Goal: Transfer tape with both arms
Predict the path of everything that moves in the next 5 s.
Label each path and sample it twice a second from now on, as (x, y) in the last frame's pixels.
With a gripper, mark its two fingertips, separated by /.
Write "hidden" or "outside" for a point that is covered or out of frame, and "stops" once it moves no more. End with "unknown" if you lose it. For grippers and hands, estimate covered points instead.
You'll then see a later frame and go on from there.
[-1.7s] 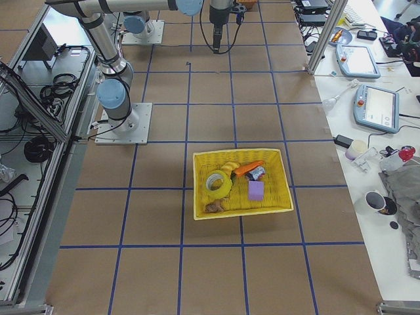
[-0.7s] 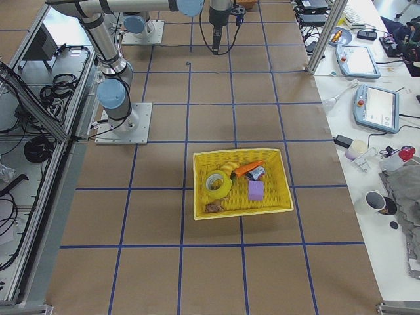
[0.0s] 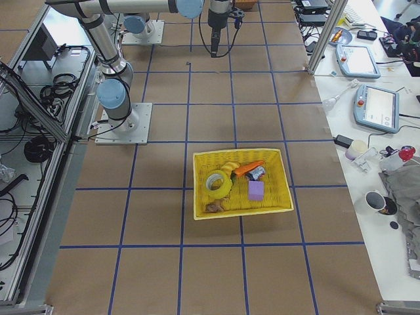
yellow tape roll: (218, 184) (218, 184) (218, 184) (218, 184) (218, 184) (218, 184) (218, 184) (218, 184) (218, 184) (221, 167) (226, 143)
left gripper: (214, 57)/(214, 54) (214, 57)/(214, 55) (214, 58)/(214, 55) (215, 59)/(215, 56) (219, 100)/(225, 101) (224, 142)/(235, 148) (228, 176)/(242, 185) (227, 182)/(237, 189) (225, 188)/(232, 193) (228, 172)/(233, 176) (233, 148)/(237, 152)

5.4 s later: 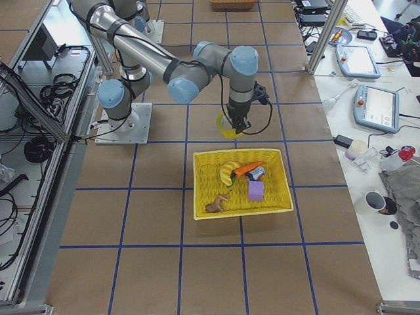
yellow tape roll: (230, 125) (231, 93) (231, 65) (229, 67) (226, 70) (226, 70) (226, 70) (226, 70) (226, 70) (227, 69) (230, 64)
left gripper: (236, 129)/(240, 133) (233, 98)/(235, 99) (230, 70)/(231, 66) (227, 70)/(228, 67) (225, 70)/(226, 67) (227, 65)/(227, 61) (228, 61)/(229, 55) stops
right gripper: outside outside outside outside outside outside (237, 36)/(237, 31) (234, 47)/(234, 41) (228, 63)/(228, 57) (227, 66)/(227, 62) (231, 61)/(231, 58)

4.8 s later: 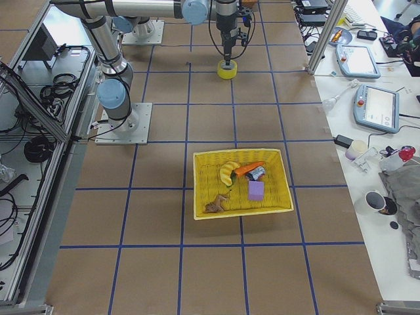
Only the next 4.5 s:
yellow tape roll: (227, 69) (236, 55) (242, 28) (246, 1) hidden hidden hidden hidden hidden hidden
left gripper: (227, 62)/(227, 55) (226, 60)/(226, 54) (225, 60)/(225, 54) (223, 61)/(223, 54) (221, 61)/(222, 54) (220, 61)/(222, 54) (220, 61)/(222, 54) (221, 61)/(222, 54) (221, 57)/(222, 51) (221, 54)/(222, 48)
right gripper: (228, 66)/(228, 62) (236, 51)/(236, 49) outside outside outside outside outside outside outside outside

